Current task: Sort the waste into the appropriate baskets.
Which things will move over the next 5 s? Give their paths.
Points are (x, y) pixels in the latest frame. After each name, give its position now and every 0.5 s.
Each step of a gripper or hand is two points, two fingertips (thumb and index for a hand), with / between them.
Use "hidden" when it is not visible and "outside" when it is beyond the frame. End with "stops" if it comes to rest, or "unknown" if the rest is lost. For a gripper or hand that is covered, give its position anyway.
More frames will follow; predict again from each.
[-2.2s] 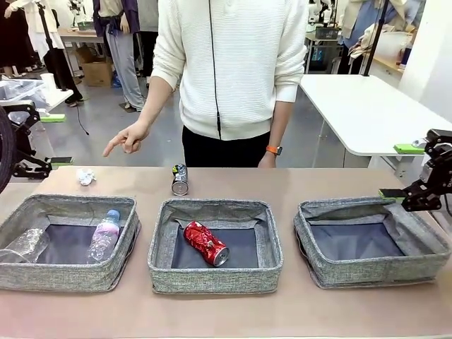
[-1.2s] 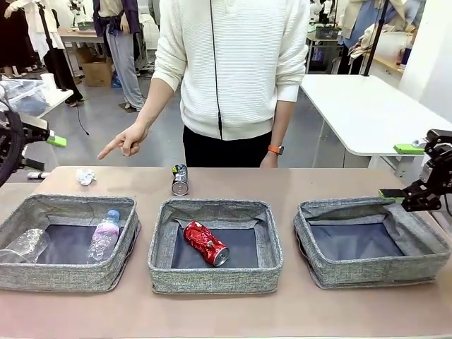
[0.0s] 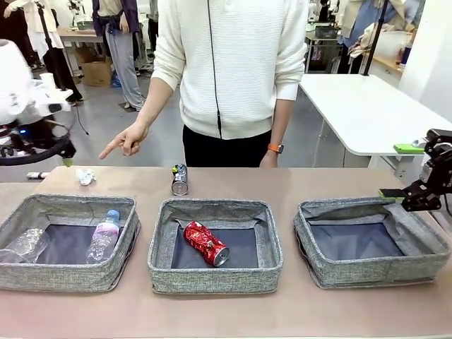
crumpled white paper: (85, 177) (85, 177) (85, 177) (86, 177) (85, 176) (80, 173) (73, 170) (62, 170) (65, 184) (74, 179) (120, 149)
hand on the left: (127, 153)/(100, 157) (128, 155)/(102, 160) (126, 156)/(101, 160) (126, 157)/(101, 161) (128, 155)/(104, 160) (130, 151)/(111, 155) (140, 153)/(126, 156) (168, 172)/(160, 180) (167, 174)/(159, 181) (173, 169)/(165, 174) (187, 166)/(179, 172)
hand on the right: (260, 169)/(267, 177) (259, 169)/(266, 177) (258, 169)/(265, 177) (257, 169)/(264, 177) (256, 169)/(263, 176) (252, 168)/(259, 176) (247, 168)/(254, 176) (241, 168)/(248, 175) (243, 168)/(250, 176) (249, 169)/(256, 177) (261, 169)/(267, 177)
robot's left gripper: (67, 167)/(38, 162) (82, 172)/(57, 168) (92, 177)/(71, 175) (93, 182)/(77, 180) (87, 184)/(81, 183) (84, 183)/(82, 183) (65, 170)/(63, 170) (49, 188)/(46, 188) (51, 195)/(48, 196) (62, 187)/(59, 188) (104, 156)/(100, 158)

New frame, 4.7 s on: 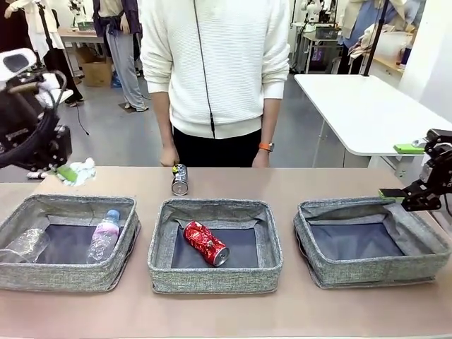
crumpled white paper: (78, 172) (148, 133) (198, 117) (214, 96) (219, 76) (221, 60) (224, 46) (224, 35) stops
hand on the left: (177, 165)/(169, 169) (193, 167)/(185, 174) (198, 168)/(191, 175) (190, 168)/(182, 175) (185, 168)/(176, 175) stops
hand on the right: (252, 169)/(259, 177) (266, 169)/(273, 177) (270, 171)/(278, 179) (262, 170)/(269, 178) (256, 169)/(263, 177) (254, 169)/(261, 177) (255, 169)/(262, 177) (255, 169)/(262, 177) (255, 169)/(262, 177) (251, 167)/(258, 174) (270, 146)/(274, 157)
robot's left gripper: (68, 182)/(64, 183) (136, 141)/(133, 142) (195, 120)/(191, 121) (210, 101)/(206, 102) (214, 79)/(209, 80) (215, 66)/(210, 67) (220, 50)/(216, 52) (218, 37)/(214, 38) (220, 41)/(215, 43) stops

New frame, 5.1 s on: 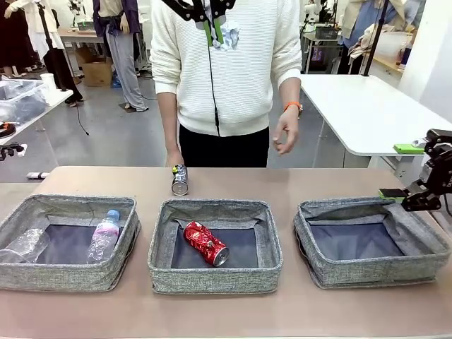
crumpled white paper: (225, 37) (225, 37) (225, 37) (261, 72) (329, 171) (361, 199) (365, 200) (352, 228) (335, 246) stops
hand on the left: (183, 168)/(175, 175) (182, 168)/(175, 175) (182, 168)/(174, 175) (181, 169)/(173, 176) (182, 169)/(174, 176) (182, 168)/(174, 175) (182, 168)/(174, 175) (182, 168)/(174, 175) (180, 168)/(173, 175) (174, 169)/(167, 176) (163, 168)/(155, 176)
hand on the right: (275, 141)/(278, 153) (287, 149)/(305, 163) (300, 157)/(331, 173) (302, 160)/(335, 177) (302, 160)/(335, 177) (301, 158)/(334, 176) (300, 158)/(333, 175) (299, 157)/(332, 175) (297, 156)/(330, 173) (259, 144)/(273, 154) (249, 165)/(254, 172)
robot's left gripper: (220, 41)/(215, 42) (220, 41)/(215, 42) (220, 41)/(215, 42) (253, 73)/(249, 74) (324, 171)/(320, 172) (361, 206)/(358, 206) (368, 207)/(364, 207) (374, 207)/(357, 207) (383, 200)/(344, 202) (377, 167)/(330, 175) (224, 87)/(187, 116)
robot's right gripper: (382, 193)/(395, 150) (382, 193)/(395, 150) (382, 193)/(395, 150) (414, 199)/(426, 160) outside outside outside outside outside outside (393, 175)/(403, 138)

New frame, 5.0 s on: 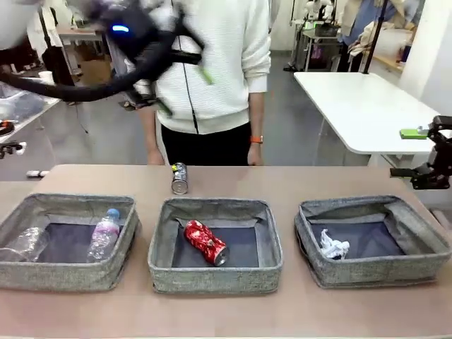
hand on the left: (163, 168)/(155, 176) (162, 168)/(154, 176) (160, 169)/(152, 177) (162, 168)/(154, 175) (168, 166)/(160, 173) (181, 154)/(176, 163) (190, 140)/(186, 154) (190, 136)/(184, 152) stops
hand on the right: (249, 165)/(254, 172) (240, 166)/(246, 174) (238, 169)/(244, 177) (238, 169)/(245, 176) (242, 168)/(248, 176) (250, 169)/(257, 177) (256, 169)/(263, 177) stops
robot's left gripper: (224, 87)/(187, 116) (62, 108)/(53, 158) outside outside outside outside outside outside (47, 132)/(35, 179) (170, 134)/(143, 160) (172, 140)/(146, 164)
robot's right gripper: (393, 175)/(403, 138) (354, 161)/(358, 123) (381, 160)/(394, 114) (393, 160)/(408, 113) stops

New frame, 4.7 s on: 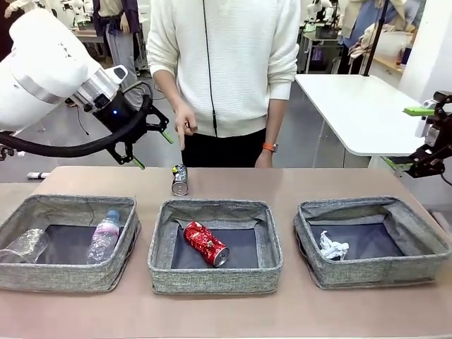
black and silver drink can: (180, 179) (180, 179) (180, 179) (180, 179) (180, 179) (180, 179) (180, 179) (179, 179) (178, 179) (165, 174) (151, 168)
hand on the left: (190, 133)/(182, 150) (190, 134)/(182, 150) (190, 134)/(182, 150) (190, 134)/(182, 150) (190, 134)/(182, 150) (191, 135)/(183, 151) (191, 135)/(184, 151) (190, 135)/(183, 151) (189, 135)/(182, 151) (181, 149)/(173, 161) (169, 168)/(161, 175)
hand on the right: (255, 169)/(262, 177) (254, 169)/(261, 177) (254, 169)/(261, 177) (254, 169)/(261, 177) (254, 169)/(261, 177) (254, 169)/(261, 177) (253, 169)/(260, 177) (252, 169)/(259, 177) (252, 169)/(259, 177) (246, 169)/(253, 177) (238, 169)/(245, 177)
robot's left gripper: (171, 144)/(145, 167) (172, 140)/(146, 163) (185, 147)/(164, 167) (180, 163)/(155, 174) (188, 171)/(162, 179) (189, 181)/(163, 189) (182, 185)/(176, 186) (181, 184)/(178, 185) (185, 183)/(174, 186) (182, 184)/(168, 188) (158, 169)/(143, 176)

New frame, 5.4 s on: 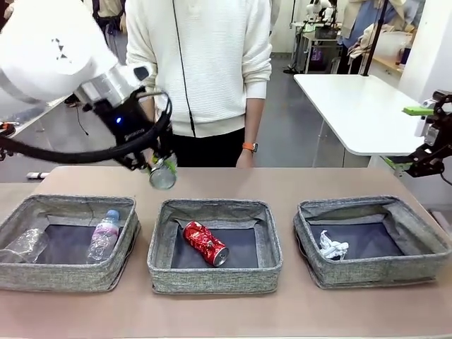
black and silver drink can: (163, 169) (206, 72) (224, 54) (228, 52) (218, 44) (210, 40) (212, 45) stops
hand on the left: (162, 169)/(154, 176) (165, 169)/(157, 177) (178, 171)/(170, 178) (188, 170)/(179, 178) (183, 170)/(175, 178) (179, 171)/(171, 179) (179, 172)/(171, 179) (180, 171)/(172, 178) (191, 164)/(184, 172) (211, 151)/(211, 165) (211, 153)/(204, 170)
hand on the right: (236, 169)/(243, 177) (240, 169)/(247, 177) (252, 170)/(258, 178) (261, 172)/(268, 179) (257, 172)/(263, 180) (254, 172)/(260, 180) (254, 172)/(260, 180) (254, 172)/(260, 180) (256, 172)/(262, 180) stops
robot's left gripper: (171, 173)/(155, 179) (219, 75)/(197, 80) (235, 57)/(212, 56) (244, 60)/(221, 58) (235, 67)/(212, 64) (225, 47)/(201, 45) (226, 53)/(203, 51) stops

